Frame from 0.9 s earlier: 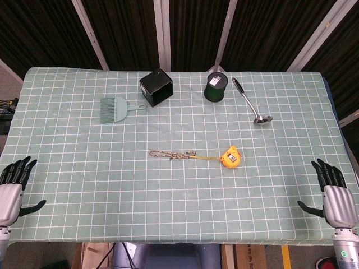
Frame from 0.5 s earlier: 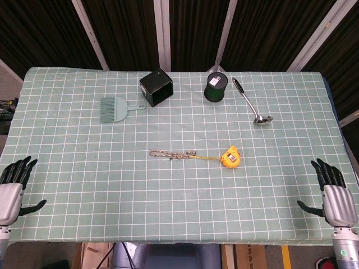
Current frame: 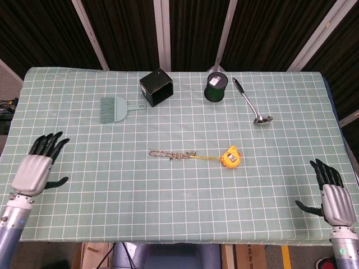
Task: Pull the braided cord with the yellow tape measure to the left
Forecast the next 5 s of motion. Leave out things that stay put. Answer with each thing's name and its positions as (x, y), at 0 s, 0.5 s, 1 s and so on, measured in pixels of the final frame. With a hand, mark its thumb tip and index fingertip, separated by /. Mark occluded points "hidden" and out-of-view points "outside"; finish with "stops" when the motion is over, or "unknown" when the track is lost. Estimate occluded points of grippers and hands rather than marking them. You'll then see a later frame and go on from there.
yellow tape measure: (231, 157) (231, 157) (231, 157) (231, 157) (231, 157) (231, 157) (231, 157) (231, 157) (218, 157) (190, 156) (147, 155)
braided cord: (173, 155) (173, 155) (173, 155) (173, 155) (173, 155) (173, 155) (173, 155) (176, 155) (164, 149) (135, 144) (91, 141)
left robot hand: (68, 178)/(69, 140) (121, 155)/(127, 138) (144, 153)/(148, 143) (153, 156)/(156, 150) (158, 157)/(160, 153) (157, 157)/(159, 153) (157, 156)/(158, 153) (158, 155)/(159, 153) (144, 148)/(145, 146) (115, 142)/(116, 139) (70, 137)/(70, 134)

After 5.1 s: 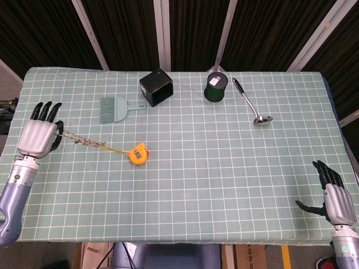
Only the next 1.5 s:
yellow tape measure: (138, 155) (113, 154) (103, 155) (100, 155)
braided cord: (82, 140) (56, 138) (45, 138) (44, 152)
left robot hand: (60, 136)/(61, 133) (34, 134)/(34, 132) (20, 134)/(21, 132) (21, 147)/(18, 119)

